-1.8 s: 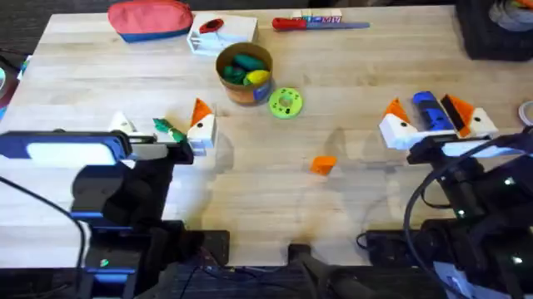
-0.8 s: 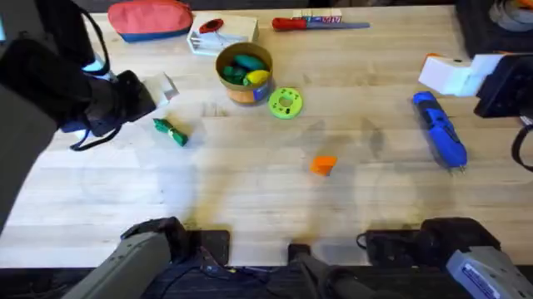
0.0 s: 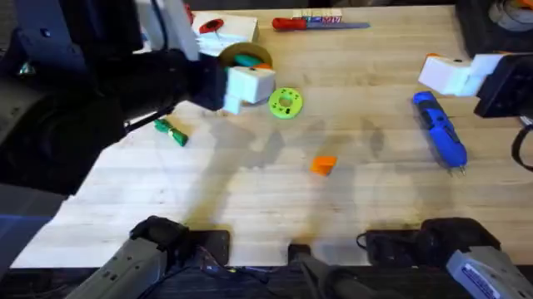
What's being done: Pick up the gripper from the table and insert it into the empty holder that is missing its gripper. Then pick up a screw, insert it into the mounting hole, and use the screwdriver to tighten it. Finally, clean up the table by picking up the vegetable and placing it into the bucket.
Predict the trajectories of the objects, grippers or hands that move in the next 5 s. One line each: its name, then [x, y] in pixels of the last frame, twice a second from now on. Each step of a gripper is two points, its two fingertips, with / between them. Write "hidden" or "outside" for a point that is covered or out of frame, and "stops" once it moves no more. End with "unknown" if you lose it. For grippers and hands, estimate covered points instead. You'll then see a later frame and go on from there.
orange gripper finger: [323, 164] [323, 164] [323, 164] [323, 164] [323, 164] [323, 164] [323, 164] [323, 164] [323, 164] [322, 164] [312, 153]
robot's left gripper: [220, 54]/[266, 67] [253, 38]/[301, 61] [258, 45]/[304, 80] [264, 108]/[299, 147] [275, 130]/[303, 173] [277, 132]/[304, 176] stops
robot's right gripper: [433, 59]/[492, 57] [433, 59]/[492, 57] [432, 61]/[491, 59] [429, 66]/[488, 65] [429, 66]/[488, 65] [430, 66]/[488, 65] [419, 75]/[472, 73] [345, 162]/[375, 136] [326, 180]/[346, 144] [325, 170]/[335, 151] [338, 161]/[338, 161]

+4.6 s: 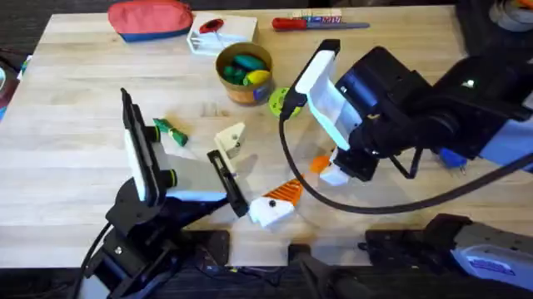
orange gripper finger: [321, 164] [309, 151] [297, 138] [283, 136] [269, 142] [258, 141] [250, 137] [241, 134] [241, 134] [244, 135] [246, 135]
robot's left gripper: [277, 134]/[305, 175] [277, 134]/[305, 175] [277, 135]/[305, 175] [277, 134]/[305, 175] [277, 135]/[305, 175] [276, 134]/[304, 174] [276, 134]/[304, 173] [268, 128]/[299, 162] [262, 124]/[295, 155] [271, 129]/[301, 165] [272, 130]/[302, 166]
robot's right gripper: [327, 169]/[335, 153] [345, 152]/[345, 152] [341, 96]/[341, 96] [303, 136]/[303, 136] [290, 136]/[290, 136] [279, 135]/[279, 135] [271, 134]/[271, 134] [251, 130]/[251, 130] [244, 126]/[244, 126] [238, 130]/[250, 141] [260, 91]/[270, 105]

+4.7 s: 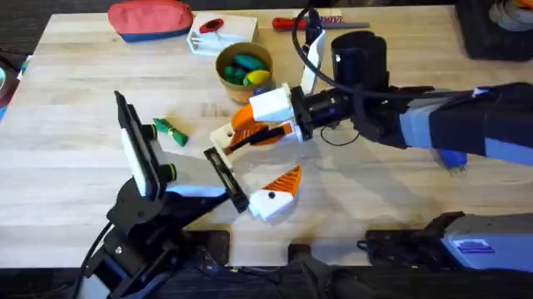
orange gripper finger: [246, 135] [246, 135] [247, 135] [247, 135] [247, 135] [247, 135] [247, 135] [249, 137] [256, 143] stops
small black screw: hidden hidden [287, 110] hidden hidden hidden hidden [302, 87] hidden hidden hidden
robot's left gripper: [272, 130]/[302, 166] [272, 130]/[302, 166] [272, 130]/[302, 167] [272, 130]/[302, 167] [272, 130]/[302, 167] [272, 130]/[302, 167] [272, 130]/[302, 167] [274, 132]/[303, 170] [286, 143]/[309, 189] stops
robot's right gripper: [236, 127]/[250, 140] [276, 58]/[289, 72] [284, 99]/[313, 82] [282, 111]/[296, 98] [284, 111]/[293, 103] [289, 109]/[289, 109] [301, 94]/[301, 94] [303, 78]/[303, 78] [250, 129]/[250, 129] [248, 135]/[248, 135] [248, 137]/[248, 137]

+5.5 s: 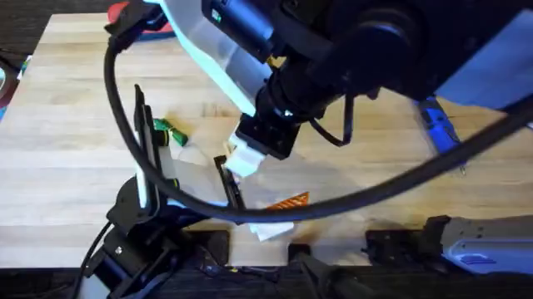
orange gripper finger: hidden [259, 145] [261, 149] [266, 160] [270, 167] stops
small black screw: hidden [244, 143] [246, 148] [250, 159] [252, 167] stops
blue electric screwdriver: [441, 131] [441, 131] [441, 131] [441, 131] [441, 131] [441, 131] [441, 131] [440, 131] [438, 130] [436, 130] [381, 106]
robot's left gripper: [287, 145]/[310, 192] [287, 145]/[310, 192] [287, 145]/[310, 192] [297, 166]/[298, 167] stops
robot's right gripper: [239, 154]/[253, 126] [267, 140]/[297, 95] [367, 158]/[397, 104] [386, 194]/[409, 136] [360, 139]/[401, 112] [412, 104]/[460, 100] [425, 117]/[464, 104] [415, 122]/[446, 112] [426, 117]/[431, 115] [433, 114]/[433, 114] [448, 27]/[448, 27]

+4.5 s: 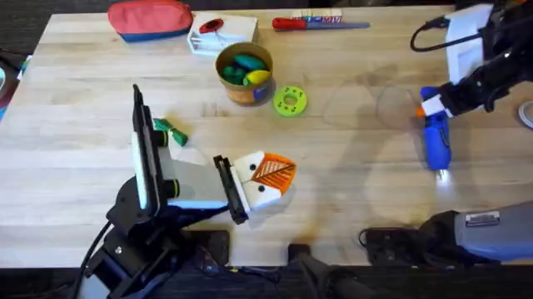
blue electric screwdriver: [436, 130] [381, 106] [327, 83] [273, 60] [254, 72] [249, 79] [248, 81] [248, 83] [248, 83] [250, 80] [256, 72]
robot's right gripper: [433, 114]/[433, 114] [448, 27]/[448, 27] outside [261, 34]/[261, 34] [237, 54]/[237, 54] [233, 62]/[233, 62] [234, 69]/[234, 69] [233, 71]/[233, 71] [234, 65]/[234, 65] [236, 63]/[236, 63] [239, 49]/[239, 49]

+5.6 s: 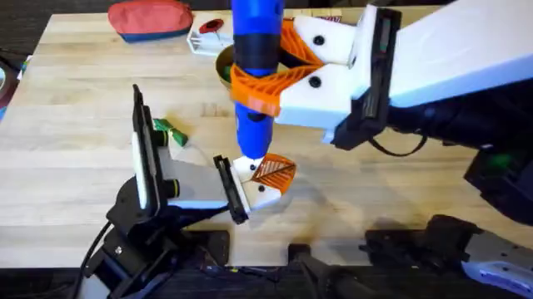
orange gripper finger: [270, 167] [270, 167] [270, 167] [270, 167] [270, 167] [270, 167] [266, 160] [255, 144] [247, 134] hidden hidden
small black screw: [252, 167] [252, 167] [252, 167] [252, 167] [252, 167] [252, 167] [249, 160] [239, 143] [229, 134] hidden hidden
blue electric screwdriver: [256, 71] [248, 79] [242, 83] [262, 58] [325, 30] [370, 52] [366, 66] stops
robot's left gripper: [297, 166]/[297, 166] [297, 166]/[297, 166] [297, 166]/[297, 166] [297, 166]/[297, 166] [297, 166]/[297, 166] [297, 166]/[297, 166] [297, 166]/[297, 166] [286, 143]/[309, 189] [238, 123]/[276, 146] [131, 138]/[189, 129] [129, 121]/[181, 92]
robot's right gripper: [239, 52]/[239, 52] [232, 64]/[232, 64] [227, 70]/[227, 70] [232, 28]/[232, 28] [334, 0]/[334, 0] [368, 54]/[368, 54] [353, 85]/[356, 53] [340, 93]/[357, 58] [343, 60]/[385, 38] [342, 55]/[386, 37] [342, 55]/[385, 37]

